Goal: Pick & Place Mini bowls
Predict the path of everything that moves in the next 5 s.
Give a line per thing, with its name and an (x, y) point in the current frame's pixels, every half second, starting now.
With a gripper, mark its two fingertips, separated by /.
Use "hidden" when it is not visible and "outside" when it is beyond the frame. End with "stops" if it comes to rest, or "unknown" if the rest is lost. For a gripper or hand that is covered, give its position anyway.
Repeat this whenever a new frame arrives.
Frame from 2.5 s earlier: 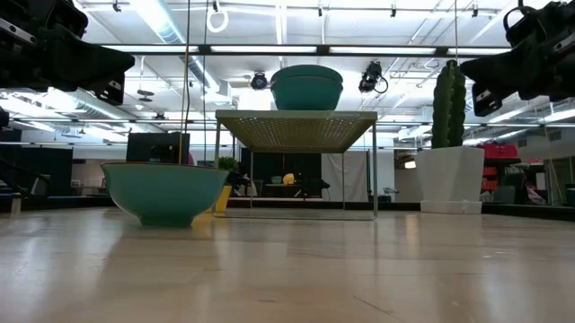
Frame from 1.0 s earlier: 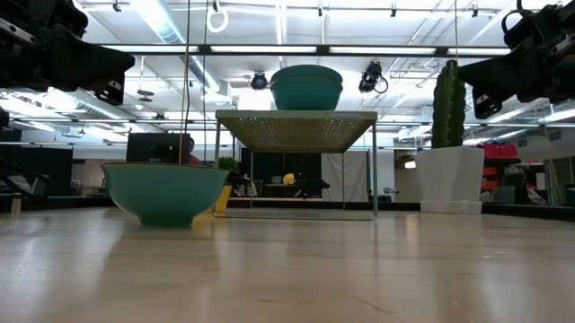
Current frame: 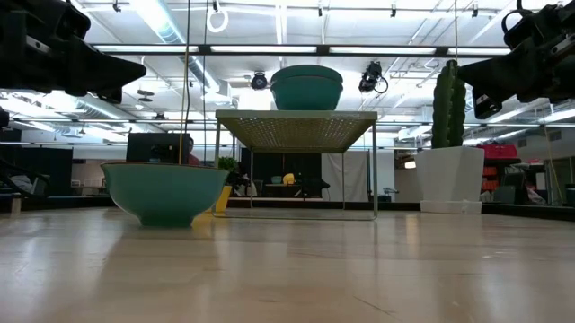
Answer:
robot's left gripper: (143, 69)/(141, 68) (143, 69)/(140, 67) (136, 20)/(133, 17) outside outside outside outside outside outside outside outside

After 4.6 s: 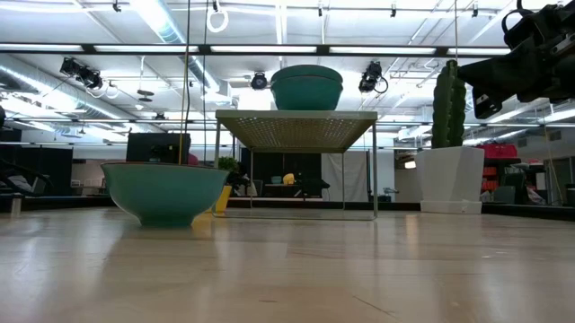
robot's left gripper: outside outside outside outside outside outside outside outside (201, 17)/(201, 17) (182, 45)/(183, 45) (180, 66)/(180, 66)

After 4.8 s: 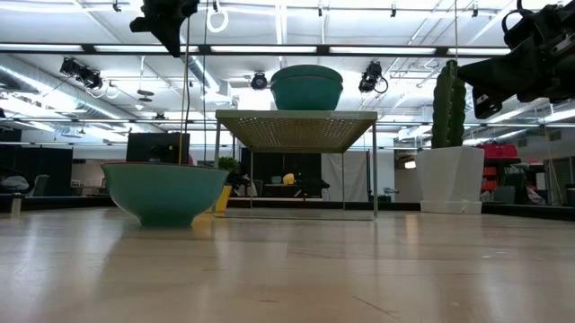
robot's left gripper: (180, 58)/(180, 58) (177, 78)/(177, 78) (184, 86)/(184, 86) (175, 98)/(175, 98) (154, 137)/(154, 137) (145, 152)/(145, 152) (144, 161)/(144, 161) (143, 162)/(143, 162) (135, 161)/(136, 161) (128, 166)/(129, 169) (127, 165)/(130, 172)

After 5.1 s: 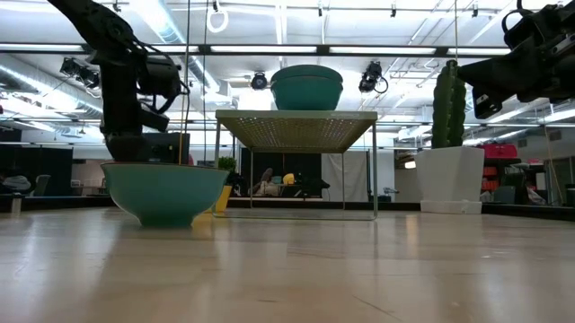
robot's left gripper: (126, 168)/(128, 175) (133, 176)/(136, 185) (135, 179)/(138, 189) (132, 182)/(135, 189) (133, 184)/(134, 187) (133, 185)/(134, 187) (134, 186)/(135, 186) (134, 185)/(134, 187) (133, 184)/(134, 186) (135, 181)/(137, 186) (139, 181)/(142, 186)

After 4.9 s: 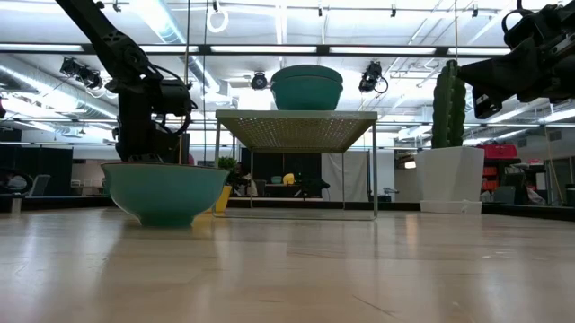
small teal bowl: (128, 193) (128, 194) (128, 194) (128, 191) (129, 175) (147, 141) (165, 99) (194, 72) (225, 49) (249, 32) (266, 24)
robot's left gripper: (138, 180)/(141, 186) (138, 185)/(141, 190) (137, 188)/(138, 191) (135, 189)/(135, 190) (139, 174)/(139, 174) (155, 136)/(155, 136) (173, 94)/(174, 94) (195, 50)/(195, 50) (218, 36)/(218, 36) (246, 20)/(246, 20) (263, 6)/(262, 6)

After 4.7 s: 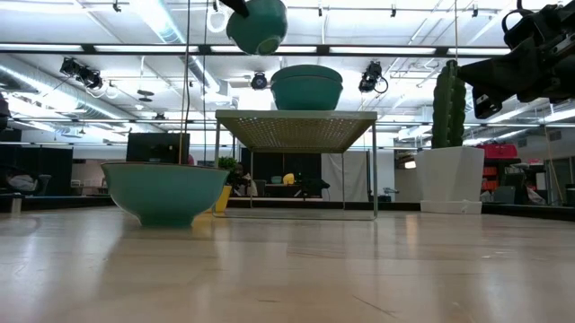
small teal bowl: (257, 26) (272, 23) (287, 20) (299, 27) (304, 46) (305, 57) (305, 66) (305, 71) (306, 73) (306, 78) (306, 79)
robot's left gripper: (249, 16)/(249, 16) (273, 1)/(273, 0) outside (289, 17)/(289, 17) (292, 40)/(292, 40) (294, 48)/(293, 48) (290, 59)/(289, 59) (291, 62)/(290, 62) (292, 62)/(289, 62) (293, 62)/(287, 62) (286, 50)/(280, 49)

